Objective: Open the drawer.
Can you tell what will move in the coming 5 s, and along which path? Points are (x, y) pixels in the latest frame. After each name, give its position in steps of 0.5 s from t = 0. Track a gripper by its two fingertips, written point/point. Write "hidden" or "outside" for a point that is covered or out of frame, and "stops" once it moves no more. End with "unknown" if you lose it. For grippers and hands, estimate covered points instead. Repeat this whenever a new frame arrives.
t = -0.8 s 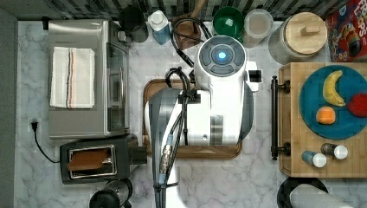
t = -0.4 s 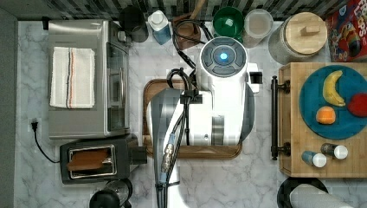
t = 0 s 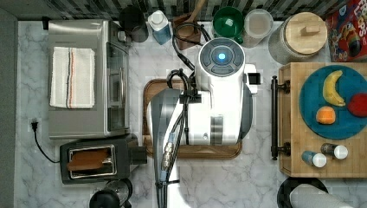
gripper: (224, 108)/(202, 88) (232, 106)/(205, 97) (245, 98)/(217, 98) (270, 103)/(242, 103) (292, 112)/(263, 112) (291, 101)/(263, 102) (289, 98)/(263, 101) (286, 106)/(261, 108) (282, 112)/(257, 113) (281, 112)/(257, 112) (278, 112)/(254, 109)

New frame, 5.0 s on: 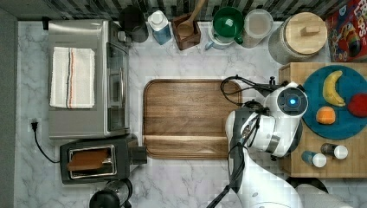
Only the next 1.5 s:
wooden drawer with black handle: (315, 119) (300, 119) (271, 119) (259, 119)
gripper: (278, 112)/(254, 109) (262, 110)/(239, 104) (229, 104)/(206, 101) (218, 103)/(196, 100)

